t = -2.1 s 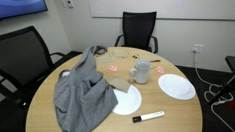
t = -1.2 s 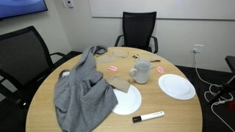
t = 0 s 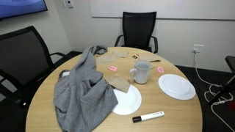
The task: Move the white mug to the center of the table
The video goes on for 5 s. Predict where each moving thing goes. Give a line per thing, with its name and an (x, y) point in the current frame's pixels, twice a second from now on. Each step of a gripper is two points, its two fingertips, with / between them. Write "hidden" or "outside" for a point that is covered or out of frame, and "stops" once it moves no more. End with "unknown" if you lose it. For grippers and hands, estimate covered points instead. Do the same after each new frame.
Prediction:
gripper: outside (169, 4)/(175, 9) (166, 23)/(175, 30) (166, 27)/(176, 34) (159, 31)/(167, 39) (153, 41)/(159, 50) (149, 45)/(154, 54) (145, 50)/(149, 58) (142, 52)/(147, 61) (142, 56)/(147, 64) (141, 59)/(145, 66)

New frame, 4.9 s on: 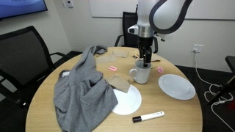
white mug: (141, 72) (141, 72) (141, 72) (139, 67) (137, 63) (134, 61) (132, 59) stops
gripper: (141, 58)/(145, 66) (141, 63)/(142, 67) (140, 65)/(140, 66) (139, 60)/(139, 61) (137, 57)/(138, 58) (135, 55)/(135, 56) (132, 51)/(132, 54) (129, 44)/(129, 50) (129, 33)/(128, 39) (141, 22)/(140, 27) (157, 16)/(157, 21)

